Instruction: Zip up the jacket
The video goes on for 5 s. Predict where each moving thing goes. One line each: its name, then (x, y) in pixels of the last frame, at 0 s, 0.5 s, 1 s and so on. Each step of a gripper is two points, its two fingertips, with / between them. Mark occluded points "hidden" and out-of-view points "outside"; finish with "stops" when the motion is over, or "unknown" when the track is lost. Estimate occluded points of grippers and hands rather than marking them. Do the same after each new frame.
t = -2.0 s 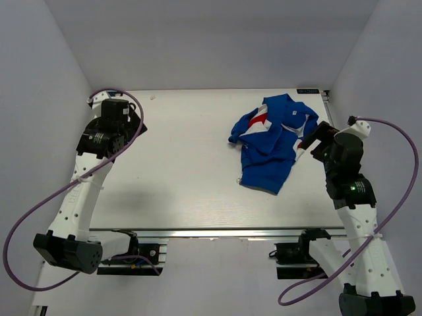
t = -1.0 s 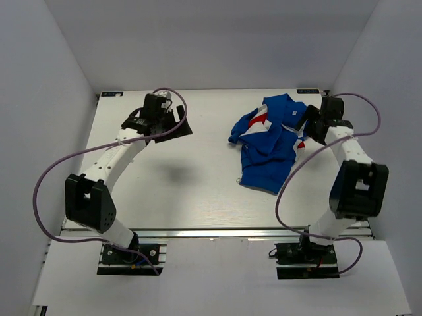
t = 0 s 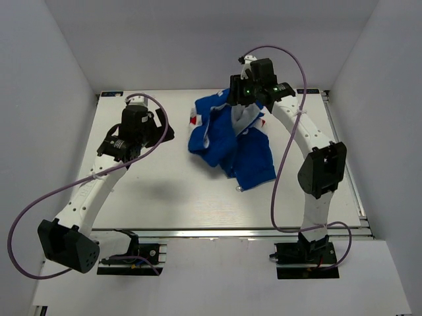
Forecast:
blue, white and red jacket: (232, 135) (226, 140) (226, 140) (226, 140) (215, 121) (209, 115) (216, 143) (212, 149) (211, 148) (210, 140) (217, 129)
robot's left gripper: (151, 138)/(172, 131) (160, 147)/(180, 141) (177, 119)/(195, 115) (197, 115)/(197, 115) (183, 84)/(183, 84) (144, 86)/(144, 86) (175, 63)/(175, 63) (183, 106)/(201, 102) (171, 133)/(189, 128) (181, 166)/(197, 160) (189, 148)/(206, 143)
robot's right gripper: (227, 101)/(237, 99) (260, 139)/(279, 139) (245, 117)/(261, 118) (241, 117)/(241, 117) (275, 71)/(275, 71) (339, 74)/(339, 74) (278, 74)/(278, 74) (245, 109)/(261, 108) (232, 170)/(246, 168) (228, 167)/(242, 168) (247, 135)/(262, 137)

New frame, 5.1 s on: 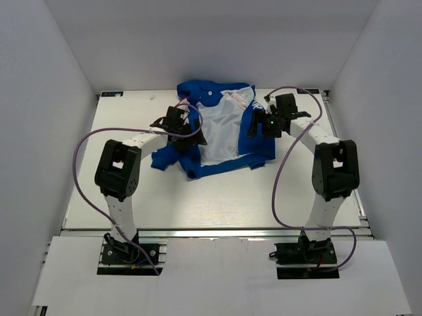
blue, white and red jacket: (218, 128) (218, 128) (218, 128) (219, 130) (219, 131) (219, 131) (219, 131) (219, 131) (212, 138) (210, 142) (210, 143)
robot's left gripper: (189, 148)/(206, 143) (177, 148)/(194, 143) (170, 152)/(189, 147) (170, 155)/(188, 150) (170, 156)/(188, 150) (170, 157)/(189, 151) (170, 158)/(189, 152) (170, 158)/(188, 152) (169, 159)/(187, 153) stops
robot's right gripper: (247, 135)/(262, 136) (231, 152)/(249, 150) (234, 151)/(248, 150) (239, 154)/(251, 152) (236, 155)/(249, 152) (238, 156)/(245, 154) (242, 158)/(242, 158) (242, 149)/(242, 149) (230, 176)/(230, 176) (237, 206)/(238, 205) (229, 199)/(244, 191)

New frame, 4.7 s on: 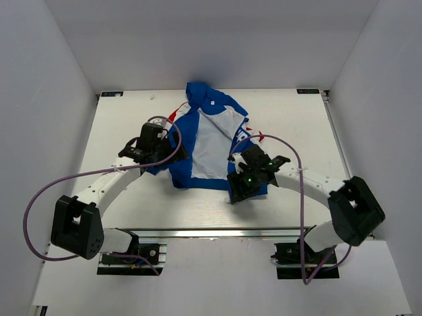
robot's left gripper: (170, 162)/(188, 156) (170, 163)/(188, 157) (170, 163)/(188, 157) (169, 163)/(187, 157) (163, 159)/(182, 152) (159, 161)/(178, 153) (164, 164)/(183, 158) (178, 168)/(196, 169) (172, 182)/(188, 184) (169, 171)/(190, 170) (168, 183)/(187, 183)
robot's right gripper: (231, 202)/(241, 197) (227, 196)/(242, 189) (225, 200)/(240, 194) (227, 193)/(239, 191) (226, 193)/(239, 190) (232, 191)/(236, 190) (237, 191)/(237, 191) (239, 186)/(239, 186) (241, 188)/(241, 188) stops

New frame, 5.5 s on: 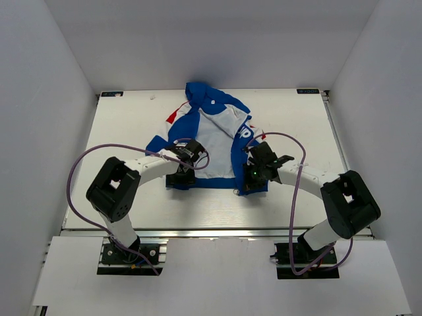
robot's left gripper: (172, 185)/(186, 185) (179, 186)/(185, 185) (174, 181)/(178, 181) (175, 173)/(175, 173) (203, 172)/(203, 172) (215, 169)/(215, 169) stops
robot's right gripper: (243, 190)/(243, 190) (245, 190)/(245, 190) (254, 185)/(254, 185) (255, 184)/(255, 184) (237, 177)/(237, 177) (229, 174)/(229, 174) (226, 177)/(226, 177) stops

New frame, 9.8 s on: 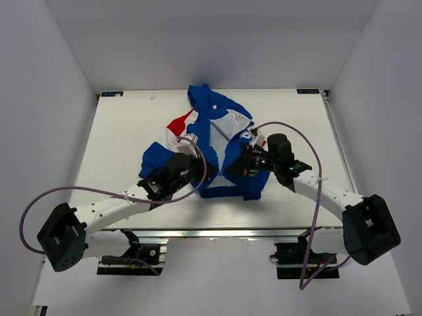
robot's right gripper: (225, 170)/(225, 170) (226, 168)/(226, 168) (226, 171)/(226, 171) (227, 171)/(227, 171) (227, 171)/(227, 171) (226, 171)/(226, 171) (221, 170)/(221, 170) (225, 169)/(225, 169) (226, 172)/(226, 172) (227, 174)/(234, 173) (223, 179)/(232, 175)

